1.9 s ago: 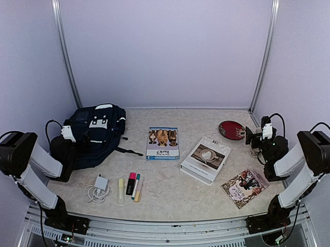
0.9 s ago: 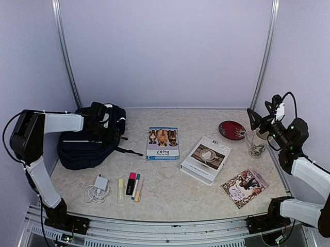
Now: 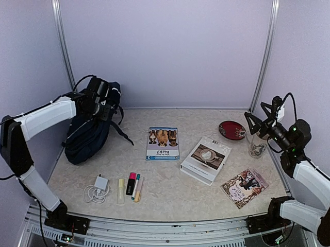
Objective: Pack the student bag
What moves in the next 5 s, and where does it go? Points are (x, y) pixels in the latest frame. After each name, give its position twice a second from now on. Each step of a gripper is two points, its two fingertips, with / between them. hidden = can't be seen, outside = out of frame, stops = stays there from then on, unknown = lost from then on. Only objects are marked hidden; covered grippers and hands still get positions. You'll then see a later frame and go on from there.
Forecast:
navy blue backpack: (92, 123) (145, 138) (170, 145) (170, 144) (172, 145) (181, 145) (181, 149) (181, 149) (181, 149) (181, 148) (175, 154)
white book with coffee cup cover: (206, 161) (206, 161) (206, 161) (206, 161) (208, 160) (224, 153) stops
white pen with teal cap: (136, 186) (136, 186) (136, 186) (136, 186) (136, 188) (141, 193) stops
pale orange highlighter: (139, 189) (139, 189) (139, 189) (139, 189) (139, 190) (146, 195) (146, 195) (146, 195) (146, 195) (146, 195) (143, 198)
robot's left gripper: (101, 111)/(103, 112) (165, 112)/(167, 113) (181, 120)/(196, 129) (127, 137)/(142, 135) (136, 142)/(142, 141) (148, 156)/(154, 157) (149, 131)/(162, 134) (141, 132)/(156, 130) (145, 132)/(159, 129) (151, 130)/(151, 130) (133, 139)/(140, 136)
robot's right gripper: (245, 113)/(260, 104) (231, 106)/(244, 97) (227, 110)/(239, 107) (208, 142)/(220, 141) (204, 138)/(206, 138) (203, 119)/(209, 118) (219, 118)/(224, 117) (216, 138)/(219, 138) (211, 145)/(215, 144) (207, 146)/(210, 145) (201, 134)/(204, 134)

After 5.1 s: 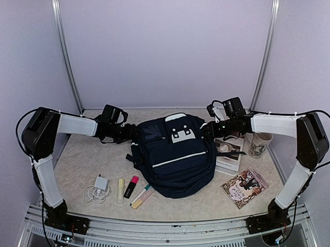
white pen with teal cap: (140, 195) (140, 195) (140, 195) (140, 195) (140, 195) (140, 195) (137, 196) (132, 200) stops
pale orange highlighter: (143, 198) (143, 198) (143, 198) (143, 198) (143, 198) (143, 198) (140, 200) (135, 204) stops
robot's left gripper: (130, 138)/(141, 135) (166, 116)/(179, 120) (177, 143)/(187, 152) (179, 146)/(187, 156) (181, 118)/(188, 132) (185, 126)/(188, 136) (182, 131)/(182, 132) (179, 134)/(179, 135) (179, 130)/(180, 131) (179, 130)/(179, 131) (177, 129)/(177, 129)
robot's right gripper: (202, 133)/(205, 133) (206, 140)/(209, 140) (201, 147)/(204, 147) (199, 147)/(199, 147) (194, 130)/(194, 130) (192, 127)/(192, 127) (192, 122)/(194, 120) (198, 116)/(199, 115) (193, 124)/(194, 124) (190, 133)/(191, 132) (193, 134)/(194, 133)

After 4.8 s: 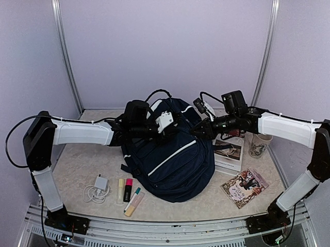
navy blue backpack: (170, 151) (171, 148) (171, 144) (174, 139) (174, 140) (175, 144) (176, 149) (179, 148) (181, 129) (182, 113) (174, 116)
robot's left gripper: (178, 130)/(178, 131) (175, 126)/(175, 127) (170, 122)/(170, 123) (172, 116)/(172, 117) (174, 121)/(174, 122) (173, 125)/(173, 126) (174, 128)/(174, 129) (173, 124)/(173, 125) (169, 99)/(169, 100) (163, 88)/(163, 88) (164, 98)/(165, 99)
robot's right gripper: (190, 132)/(191, 132) (201, 143)/(201, 142) (201, 130)/(202, 128) (196, 110)/(196, 107) (190, 124)/(189, 117) (189, 138)/(188, 129) (194, 146)/(194, 138) (201, 145)/(201, 134) (209, 121)/(213, 110) (215, 111)/(230, 98) (210, 111)/(212, 109)

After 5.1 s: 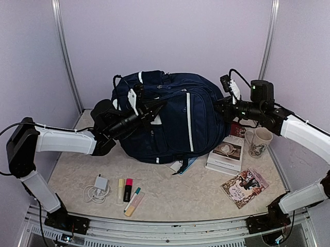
navy blue backpack: (172, 117) (171, 119) (164, 124) (163, 124) (163, 125) (165, 125) (166, 125) stops
robot's left gripper: (165, 101)/(166, 102) (173, 111)/(177, 130) (159, 72)/(175, 92) (171, 98)/(177, 106) (175, 101)/(177, 103) (175, 98)/(177, 100) (177, 99)/(179, 101) (179, 100)/(181, 101) (181, 102)/(183, 104) stops
robot's right gripper: (211, 104)/(211, 104) (211, 90)/(211, 90) (207, 86)/(207, 86) (205, 84)/(205, 84) (212, 79)/(220, 71) (200, 111)/(206, 93) (196, 116)/(202, 101) (198, 109)/(203, 99) (201, 102)/(205, 95) (205, 100)/(205, 100) (212, 94)/(214, 91)

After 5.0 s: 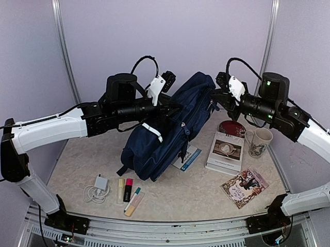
navy blue backpack: (167, 127) (167, 127) (167, 126) (167, 126) (167, 126) (167, 126) (167, 126) (167, 125) (168, 121) (169, 116) (169, 116)
dog picture book: (179, 152) (179, 152) (179, 152) (179, 152) (179, 152) (179, 152) (179, 152) (180, 151) (185, 146) (188, 142) (189, 140)
robot's left gripper: (180, 104)/(182, 106) (180, 104)/(181, 106) (178, 103)/(180, 105) (178, 103)/(180, 105) (178, 103)/(180, 105) (178, 103)/(180, 105) (178, 103)/(180, 105) (178, 103)/(180, 105) (176, 99)/(178, 102) (171, 99)/(172, 103) (156, 102)/(158, 107)
robot's right gripper: (211, 96)/(213, 92) (215, 97)/(226, 85) (227, 107)/(235, 98) (224, 118)/(231, 102) (215, 113)/(218, 102) (211, 110)/(212, 106) (213, 107)/(213, 105) (212, 98)/(212, 98) (212, 88)/(212, 88) (222, 90)/(222, 90) (223, 92)/(223, 92)

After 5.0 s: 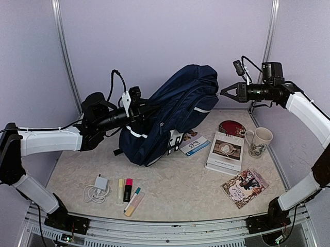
navy blue backpack: (169, 116) (169, 117) (168, 122) (169, 122) (166, 121) (162, 120) (164, 119) (171, 118) (173, 118) (171, 113) (166, 99)
robot's left gripper: (156, 102)/(158, 107) (148, 87)/(155, 101) (164, 71)/(179, 79) (171, 81)/(172, 83) (167, 95)/(167, 99) (147, 93)/(147, 97) (150, 92)/(151, 95) (161, 87)/(163, 90) (164, 86)/(166, 89) (161, 84)/(163, 87) (131, 69)/(145, 78)
robot's right gripper: (223, 92)/(223, 92) (202, 76)/(202, 76) (184, 77)/(184, 77) (184, 76)/(184, 76) (200, 74)/(200, 74) (204, 90)/(204, 90) (209, 96)/(213, 96) (214, 71)/(228, 73) (202, 94)/(214, 97) (203, 100)/(203, 100) (193, 53)/(194, 53)

